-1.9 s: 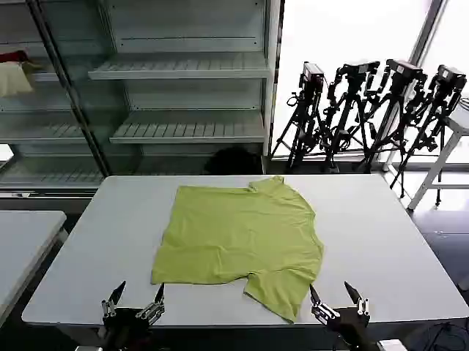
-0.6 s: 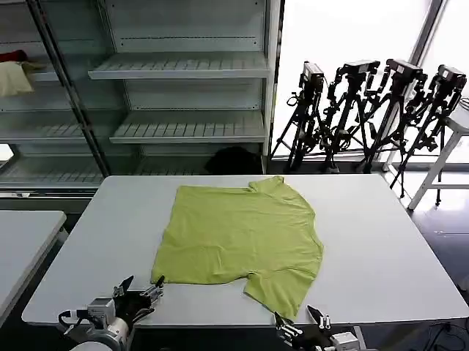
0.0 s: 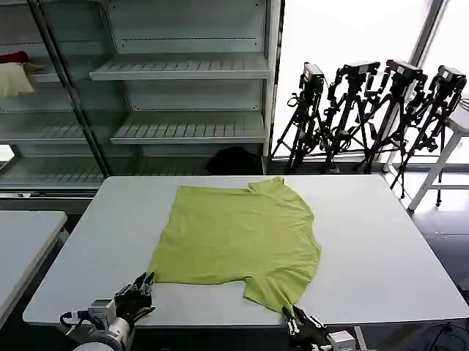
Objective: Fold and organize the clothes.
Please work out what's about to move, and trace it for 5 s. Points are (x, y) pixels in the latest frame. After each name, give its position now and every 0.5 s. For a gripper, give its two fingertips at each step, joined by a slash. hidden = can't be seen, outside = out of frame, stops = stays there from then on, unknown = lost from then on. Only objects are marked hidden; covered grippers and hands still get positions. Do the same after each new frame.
green T-shirt: (244, 238) (242, 236) (241, 230) (243, 220) stops
robot's left gripper: (152, 279)/(153, 279) (154, 268)/(155, 268) (153, 236)/(153, 236) (166, 220)/(166, 220) (174, 219)/(175, 219) (172, 221)/(173, 221) (158, 219)/(182, 217) (148, 224)/(174, 223) (148, 235)/(174, 234) (146, 239)/(171, 237) (157, 239)/(168, 238)
robot's right gripper: (287, 303)/(287, 303) (290, 277)/(290, 277) (296, 241)/(296, 241) (294, 218)/(294, 218) (293, 211)/(293, 211) (290, 207)/(290, 207) (282, 210)/(305, 202) (289, 225)/(313, 218) (295, 241)/(319, 236) (299, 245)/(321, 242) (300, 246)/(318, 244)

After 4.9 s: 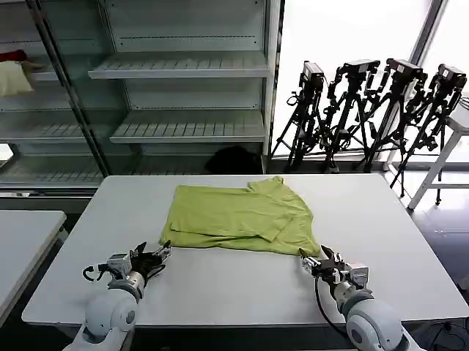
green T-shirt: (243, 219) (243, 219) (242, 220) (239, 227) (233, 246) (227, 268) (229, 271) stops
robot's left gripper: (152, 239)/(170, 238) (165, 240)/(165, 240) (164, 239)/(164, 239) (153, 245)/(153, 245) (132, 277)/(132, 277) (108, 307)/(141, 302) (98, 299)/(134, 295) (110, 256)/(144, 256) (127, 238)/(155, 238) (135, 233)/(160, 232) (141, 232)/(165, 230)
robot's right gripper: (299, 247)/(319, 244) (306, 245)/(310, 244) (313, 241)/(313, 241) (313, 253)/(313, 253) (312, 283)/(312, 283) (303, 310)/(331, 300) (309, 298)/(340, 291) (300, 240)/(328, 232) (269, 204)/(291, 197) (252, 206)/(273, 199) (248, 210)/(268, 203)

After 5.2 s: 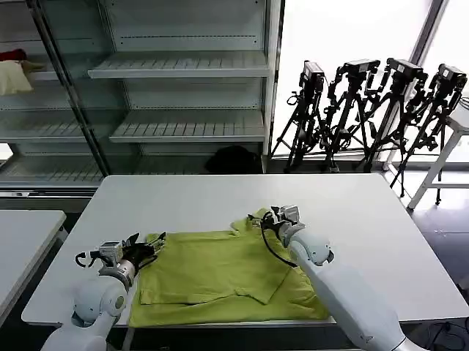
green T-shirt: (229, 274) (229, 274) (229, 274) (229, 274) (229, 278) (229, 286) (231, 290) stops
robot's left gripper: (148, 232)/(159, 231) (154, 235)/(155, 235) (153, 230)/(153, 230) (149, 227)/(149, 227) (147, 243)/(147, 243) (137, 257)/(137, 257) (141, 264)/(141, 264) (142, 271)/(142, 271) (145, 277)/(146, 278) (140, 280)/(151, 283) (125, 282)/(155, 290)
robot's right gripper: (250, 212)/(266, 206) (257, 211)/(257, 211) (256, 206)/(256, 206) (263, 208)/(263, 208) (272, 226)/(272, 226) (279, 244)/(279, 244) (284, 259)/(284, 259) (286, 271)/(286, 271) (289, 274)/(289, 274) (279, 283)/(304, 269) (294, 277)/(320, 266)

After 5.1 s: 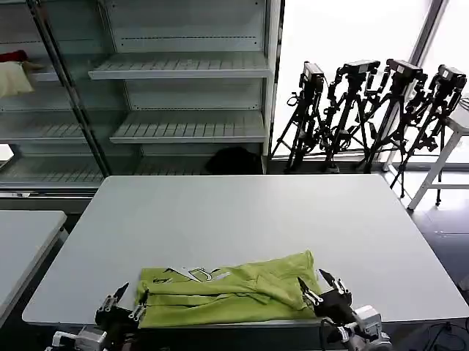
green T-shirt: (233, 292) (233, 292) (234, 292) (235, 292) (236, 292) (222, 289) (162, 281) (150, 275) (172, 277) (176, 282) (176, 282)
robot's left gripper: (124, 283)/(154, 292) (122, 282)/(154, 284) (136, 283)/(165, 278) (149, 284)/(159, 282) (161, 285)/(161, 285) (149, 272)/(149, 272) (85, 248)/(85, 248) (104, 234)/(104, 234) (176, 251)/(177, 251) (200, 263)/(201, 263) (199, 260)/(199, 261)
robot's right gripper: (300, 273)/(327, 263) (324, 251)/(353, 245) (339, 240)/(368, 234) (353, 234)/(381, 230) (355, 232)/(384, 228) (355, 230)/(383, 226) (354, 229)/(382, 224) (353, 228)/(381, 224) (350, 228)/(378, 224) (347, 227)/(375, 222) (346, 227)/(374, 223)

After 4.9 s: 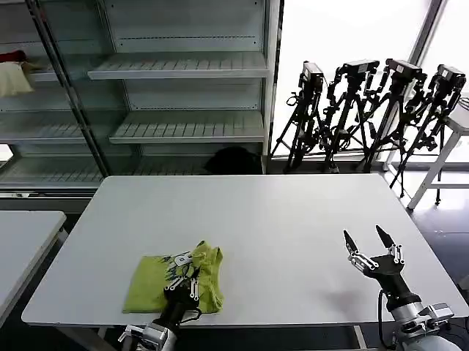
green T-shirt: (176, 282) (176, 280) (177, 280) (177, 281) (177, 281) (177, 281) (178, 281) (180, 280) (171, 276) (119, 255) (73, 224)
robot's left gripper: (199, 262)/(200, 262) (194, 253)/(194, 253) (188, 248)/(216, 257) (189, 244)/(217, 253) (154, 240)/(184, 247) (127, 260)/(156, 260) (132, 271)/(159, 268) (150, 273)/(151, 273) (154, 273)/(154, 273) (119, 251)/(119, 251) (68, 206)/(68, 206)
robot's right gripper: (346, 227)/(374, 223) (343, 228)/(371, 223) (341, 229)/(369, 224) (339, 229)/(367, 224) (341, 228)/(368, 223) (342, 229)/(370, 223) (342, 229)/(370, 224) (342, 229)/(370, 224) (342, 228)/(370, 223) (340, 225)/(368, 220) (337, 224)/(365, 219)

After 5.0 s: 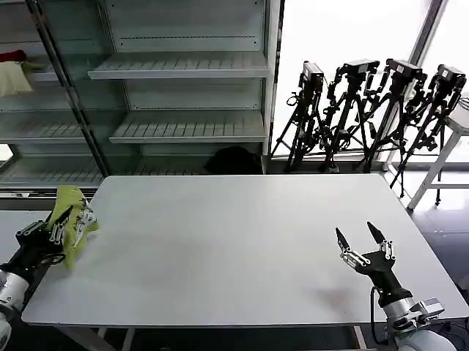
green T-shirt: (73, 224) (126, 250) (155, 244) (179, 250) (185, 252) (185, 252) (186, 251) (201, 248) (226, 246) (232, 247) (232, 247)
robot's left gripper: (68, 206)/(68, 206) (152, 243)/(152, 243) (171, 225)/(195, 240) (175, 198)/(204, 211) (139, 204)/(172, 215) (132, 222)/(164, 230) (135, 228)/(167, 237) (132, 229)/(163, 237) (133, 232)/(165, 239) (137, 237)/(170, 243) (135, 256)/(170, 259)
robot's right gripper: (337, 224)/(365, 219) (333, 225)/(361, 219) (327, 223)/(354, 217) (302, 220)/(328, 214) (233, 234)/(257, 228) (220, 247)/(222, 246) (217, 250)/(217, 250) (229, 237)/(229, 237) (256, 238)/(278, 230) (292, 231)/(318, 223) (333, 244)/(365, 241)

